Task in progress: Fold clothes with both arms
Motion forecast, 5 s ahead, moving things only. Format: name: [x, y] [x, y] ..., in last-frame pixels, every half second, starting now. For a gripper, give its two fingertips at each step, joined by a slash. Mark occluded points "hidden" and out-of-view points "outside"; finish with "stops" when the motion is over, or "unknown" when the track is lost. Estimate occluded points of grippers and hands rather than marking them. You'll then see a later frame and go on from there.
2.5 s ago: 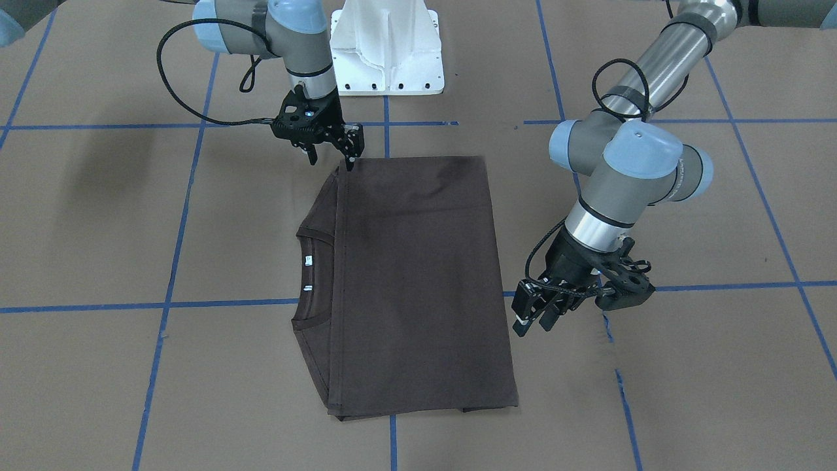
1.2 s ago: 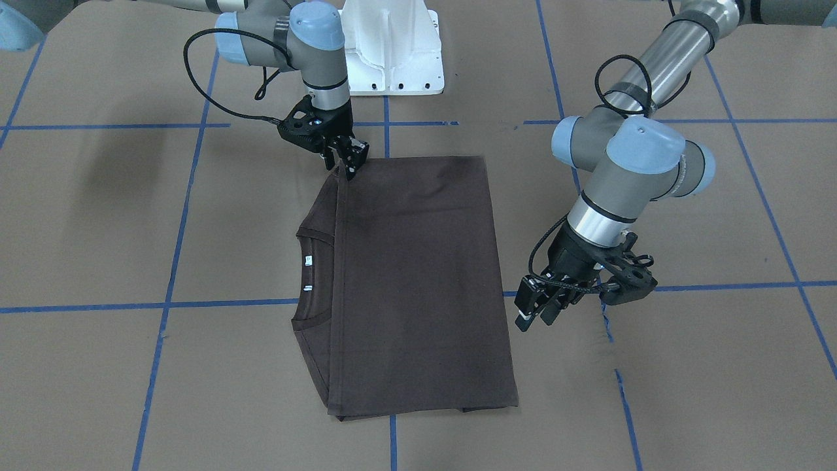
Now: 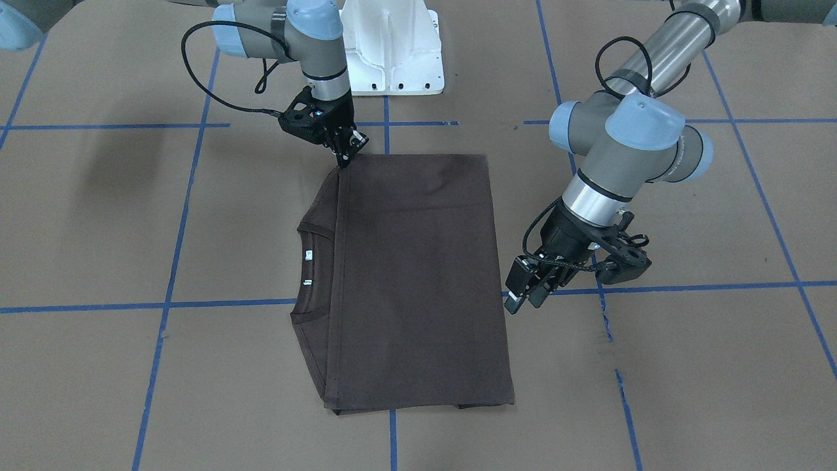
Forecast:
dark brown T-shirt: [405, 284] [402, 279] [400, 273] [399, 272] [399, 272] [399, 271] [392, 236] [389, 236] [389, 254] [389, 272] [388, 279]
robot's left gripper: [533, 308]/[511, 313] [506, 225]/[488, 228] [487, 169]/[471, 173] [476, 155]/[460, 159] [472, 153]/[459, 157] [462, 153]/[461, 153] [450, 110]/[450, 110] [450, 142]/[449, 142] [473, 212]/[472, 212] [510, 324]/[499, 327] [567, 327]/[524, 333]
robot's right gripper: [345, 166]/[344, 166] [333, 155]/[332, 155] [333, 154]/[332, 154] [334, 153]/[333, 153] [334, 153]/[333, 153] [334, 152]/[334, 152] [322, 124]/[321, 124] [320, 155]/[319, 155] [332, 226]/[331, 225] [339, 333]/[329, 327] [320, 384]/[280, 359]

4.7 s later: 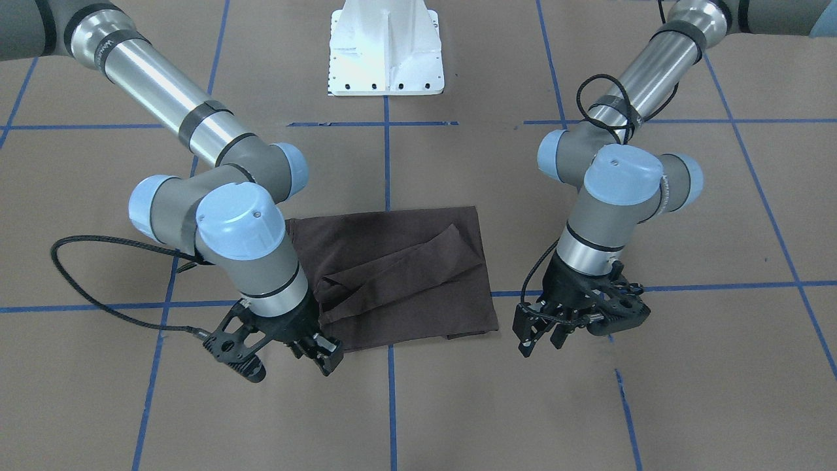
robot's left gripper: [550, 348]/[525, 354] [556, 308]/[513, 313] [482, 231]/[447, 233] [459, 216]/[456, 216] [455, 237]/[454, 237] [457, 301]/[457, 301] [502, 371]/[502, 371] [478, 313]/[478, 313] [442, 260]/[442, 260] [440, 254]/[440, 254] [440, 274]/[440, 274]
robot's right gripper: [330, 368]/[307, 354] [317, 377]/[275, 352] [306, 360]/[265, 336] [305, 359]/[263, 336] [299, 358]/[258, 335] [288, 349]/[248, 326] [282, 342]/[243, 319] stops

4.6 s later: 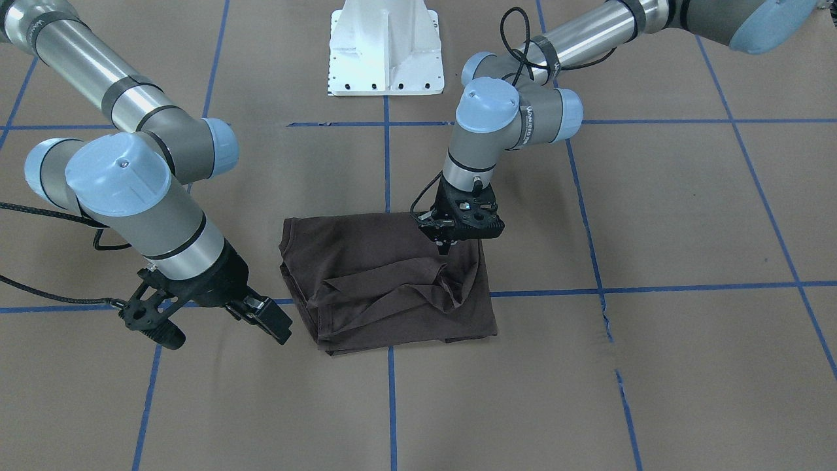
robot's left gripper: [441, 256]/[441, 256] [439, 278]/[439, 278] [479, 354]/[479, 354] [517, 390]/[517, 390] [586, 379]/[586, 379] [601, 371]/[601, 371] [601, 366]/[601, 366] [603, 365]/[603, 365] stops
robot's right gripper: [285, 338]/[246, 317] [282, 338]/[242, 316] [280, 336]/[241, 314] [311, 312]/[272, 293] [393, 243]/[370, 237] [413, 231]/[413, 231] [417, 256]/[417, 256] [417, 274]/[417, 274] [415, 325]/[415, 325] [424, 361]/[424, 361] [425, 281]/[425, 281]

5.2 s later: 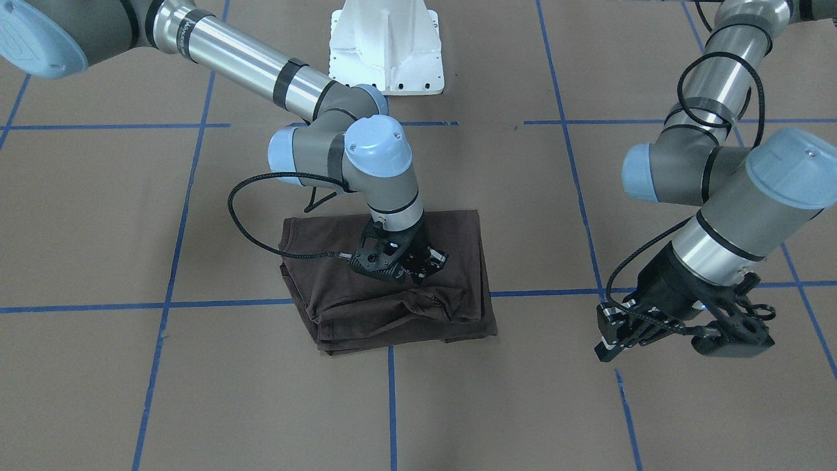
dark brown T-shirt: [388, 280] [384, 297] [379, 313] stops
robot's left gripper: [603, 358]/[602, 358] [600, 354]/[600, 354] [602, 353]/[602, 353] [607, 347]/[606, 346] [657, 328]/[657, 328] [828, 309]/[828, 309] outside outside outside outside outside
robot's right gripper: [421, 281]/[421, 281] [413, 309]/[413, 309] [386, 369]/[386, 369] [330, 407]/[330, 407] [166, 408]/[166, 408] outside outside outside outside outside outside

